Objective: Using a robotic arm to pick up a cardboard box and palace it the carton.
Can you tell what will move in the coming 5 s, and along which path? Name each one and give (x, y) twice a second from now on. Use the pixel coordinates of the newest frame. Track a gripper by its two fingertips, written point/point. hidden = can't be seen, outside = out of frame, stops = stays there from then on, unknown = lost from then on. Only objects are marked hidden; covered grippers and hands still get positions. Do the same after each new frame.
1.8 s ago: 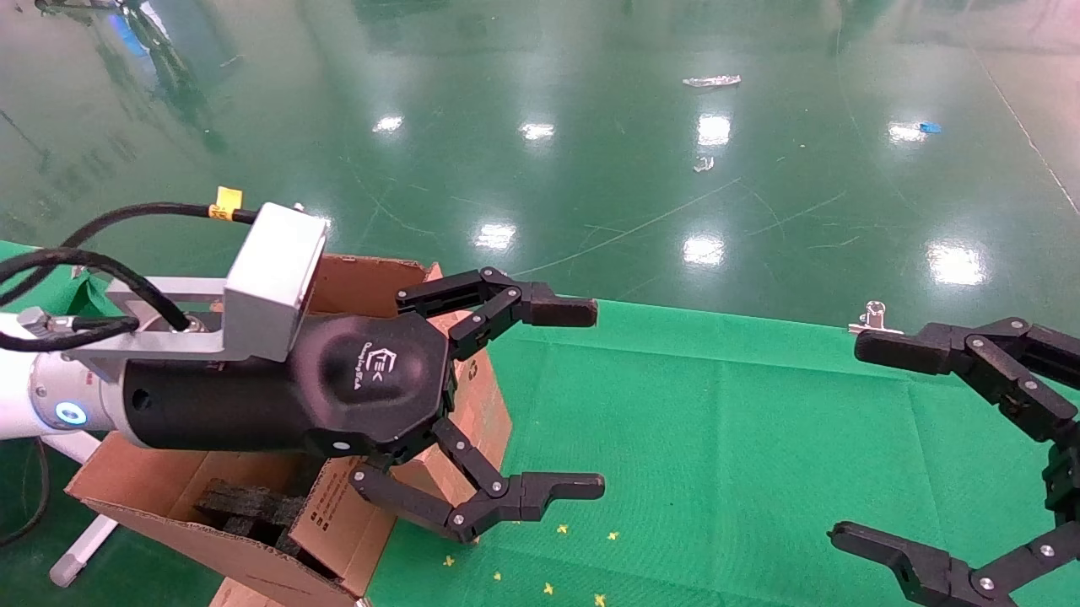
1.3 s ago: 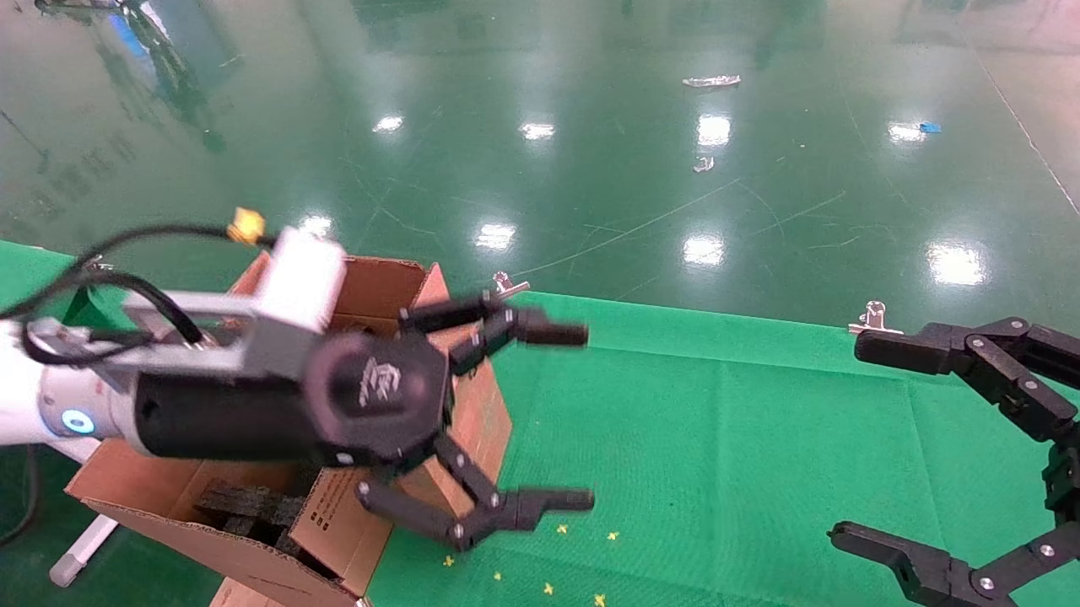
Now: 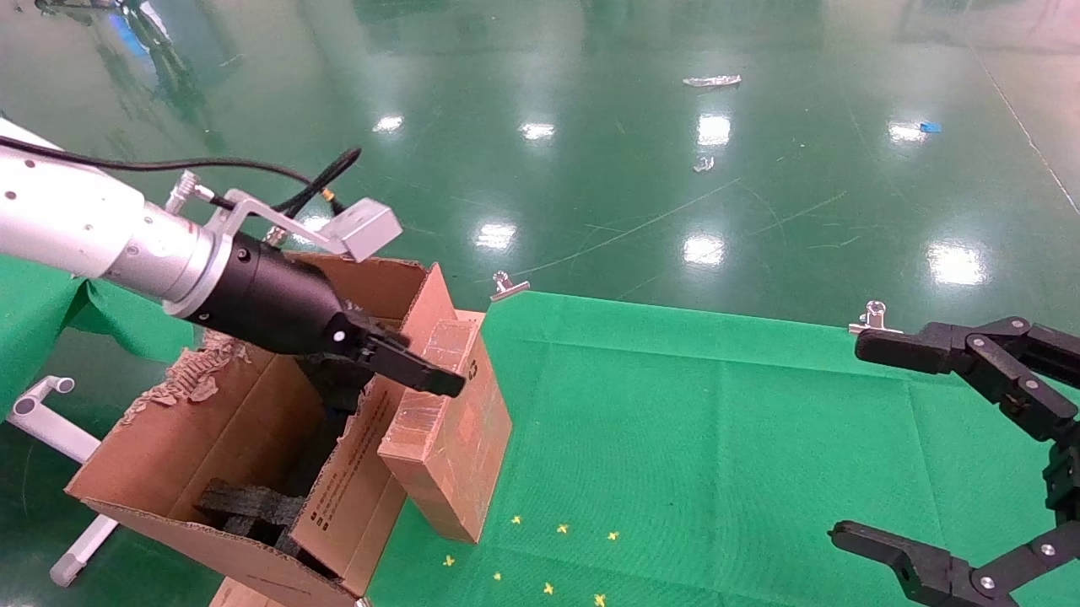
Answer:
small taped cardboard box: (449, 425) (449, 425) (449, 425) (448, 425) (418, 392) (348, 310) (278, 228) (243, 242) (232, 319) (222, 396) (233, 427)
robot's left gripper: (487, 389)/(452, 350) (477, 408)/(439, 376) (494, 432)/(456, 394) (488, 441)/(454, 404) (473, 440)/(452, 415) (500, 365)/(492, 351) (361, 210)/(352, 199) (235, 311)/(225, 305) (238, 370)/(228, 365) (231, 405)/(221, 399) (250, 448)/(242, 444)
robot's right gripper: outside/(1058, 414) outside/(1058, 414) outside/(1057, 415) (1033, 595)/(1041, 423) (1003, 542)/(1010, 451) (995, 504)/(997, 479) (994, 496)/(995, 486) (994, 496)/(995, 486) (995, 503)/(997, 480) (1002, 538)/(1008, 453) (1031, 592)/(1039, 425)

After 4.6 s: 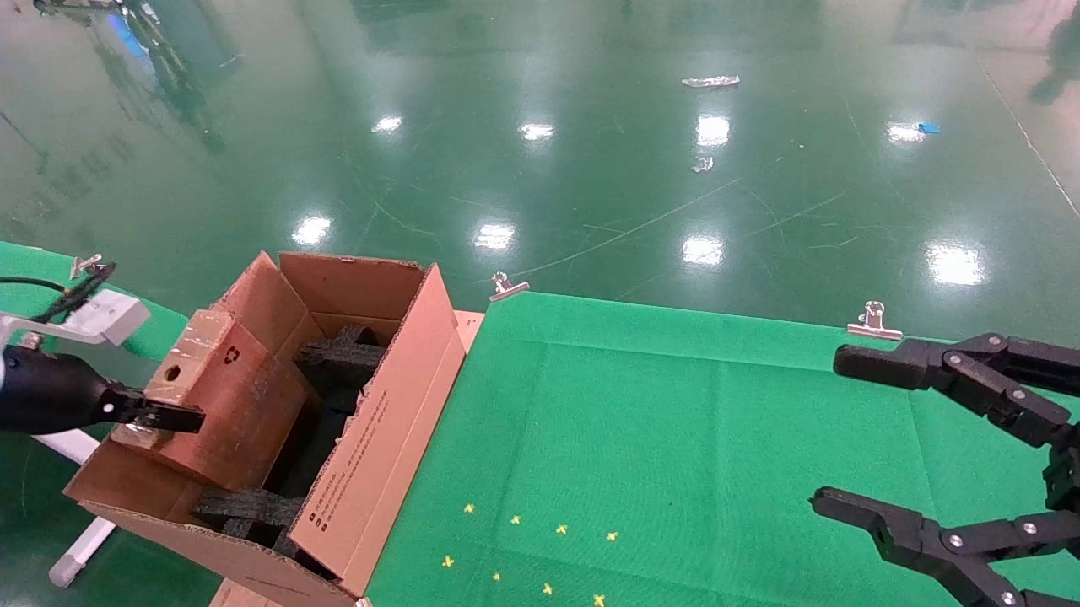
small taped cardboard box: (219, 411) (236, 431) (250, 445) (251, 435) (263, 427) (281, 445) (292, 460) stops
robot's left gripper: (232, 414)/(222, 409) (258, 456)/(250, 452) (277, 470)/(272, 467) (280, 446)/(268, 438) (290, 414)/(263, 397) (299, 326)/(260, 300) (337, 285)/(299, 253) (440, 294)/(411, 253) (526, 321)/(503, 262) (590, 384)/(577, 288) (616, 493)/(618, 339)
robot's right gripper: (1007, 550)/(1014, 446) (1036, 599)/(1043, 422) outside/(1057, 415) stops

